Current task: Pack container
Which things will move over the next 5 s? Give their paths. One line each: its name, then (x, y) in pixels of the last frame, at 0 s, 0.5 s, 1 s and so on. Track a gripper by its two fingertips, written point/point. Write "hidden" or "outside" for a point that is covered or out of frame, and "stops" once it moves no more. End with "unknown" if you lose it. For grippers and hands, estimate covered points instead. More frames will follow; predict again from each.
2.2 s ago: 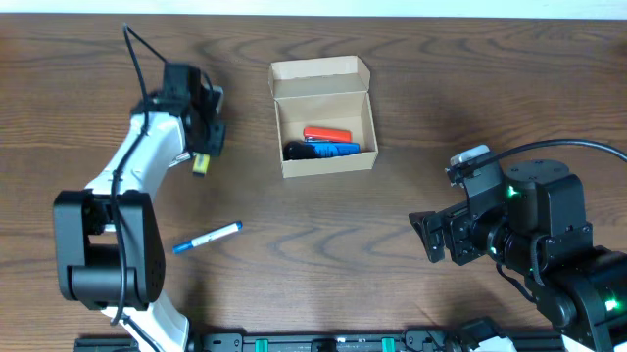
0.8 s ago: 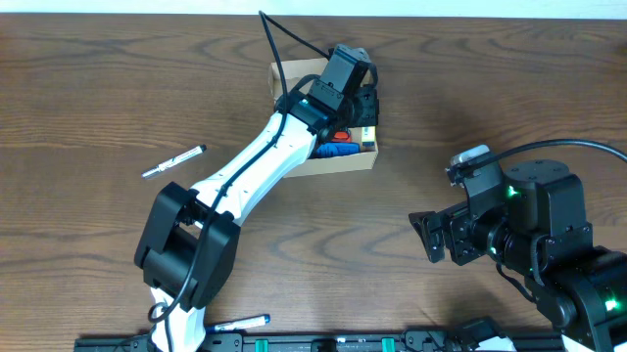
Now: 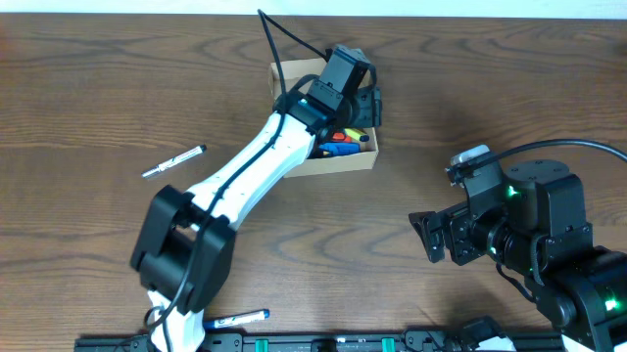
white marker with black cap: (174, 161) hidden (174, 161) (174, 161) (174, 161) (174, 161) (176, 165) (179, 164) (192, 129) (289, 96) (342, 109)
robot's left gripper: (348, 103)/(379, 103) (221, 72)/(260, 77) (136, 98)/(173, 110) (161, 134)/(185, 148) (166, 147)/(190, 161) (174, 143)/(198, 159) (179, 151)/(198, 162) (185, 155)/(186, 155) (191, 109)/(193, 110) (292, 68)/(294, 68) (345, 88)/(347, 88)

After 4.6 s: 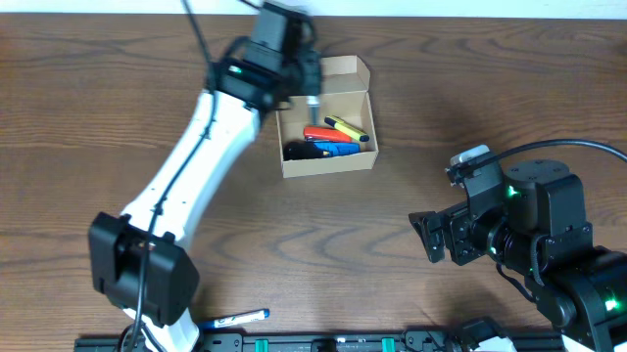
white marker with black cap: (312, 92) (349, 113) (336, 123) (328, 129) (323, 133) (318, 136) stops
robot's left gripper: (316, 67)/(318, 67) (336, 91)/(338, 89) (310, 119)/(311, 117) (307, 129)/(309, 115) (310, 132)/(320, 90) (289, 108)/(327, 78) (220, 73)/(267, 54) (201, 79)/(245, 66) (218, 59)/(238, 52) (242, 70)/(242, 69) (271, 75)/(271, 75)
robot's right gripper: (412, 217)/(465, 194) (412, 217)/(465, 194) (412, 217)/(465, 194) (412, 217)/(465, 194) (412, 217)/(465, 194) (412, 217)/(465, 194) (411, 214)/(465, 191) (393, 137)/(449, 121) (407, 68)/(416, 69) (394, 75)/(394, 75) (369, 80)/(369, 80)

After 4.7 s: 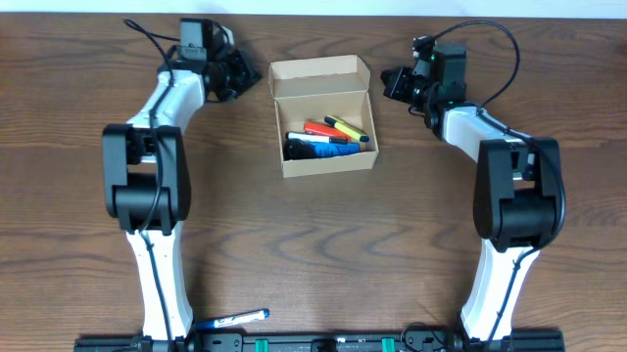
cardboard box with hinged lid: (323, 116) (322, 112) (321, 107) (320, 104) (320, 117) (318, 130) (317, 135) stops
robot's left gripper: (261, 75)/(261, 75) (270, 74)/(270, 74) (278, 52)/(278, 51) (284, 48)/(284, 47) (274, 63)/(274, 63) (270, 88)/(271, 88) (270, 110)/(271, 110) (284, 121)/(284, 121) (280, 142)/(281, 142) (276, 142)/(277, 143) (274, 144)/(275, 145)
robot's right gripper: (383, 74)/(383, 74) (361, 80)/(361, 80) (354, 71)/(354, 71) (359, 59)/(359, 59) (355, 66)/(355, 66) (330, 74)/(330, 74) (324, 98)/(324, 98) (346, 127)/(346, 127) (353, 155)/(353, 155) (354, 154)/(354, 154) (397, 153)/(397, 153)

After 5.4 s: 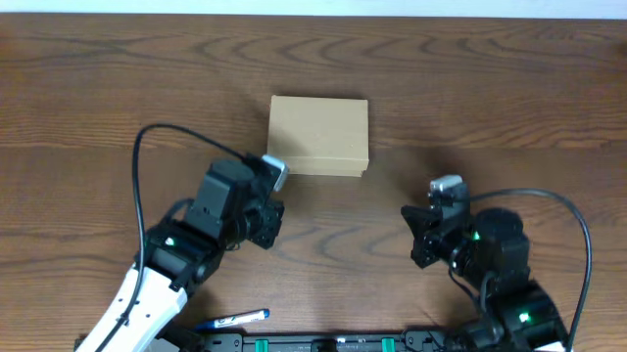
robot's left gripper: (281, 203)/(281, 203) (257, 188)/(299, 208) (255, 189)/(297, 209) (193, 190)/(241, 196) (189, 206)/(235, 210) (185, 204)/(231, 208) stops
robot's right gripper: (403, 210)/(404, 210) (382, 224)/(423, 210) (383, 233)/(424, 221) (383, 234)/(424, 222) (383, 234)/(424, 223) (383, 234)/(424, 222) (383, 234)/(424, 222) (397, 229)/(442, 214) (391, 234)/(436, 212) stops

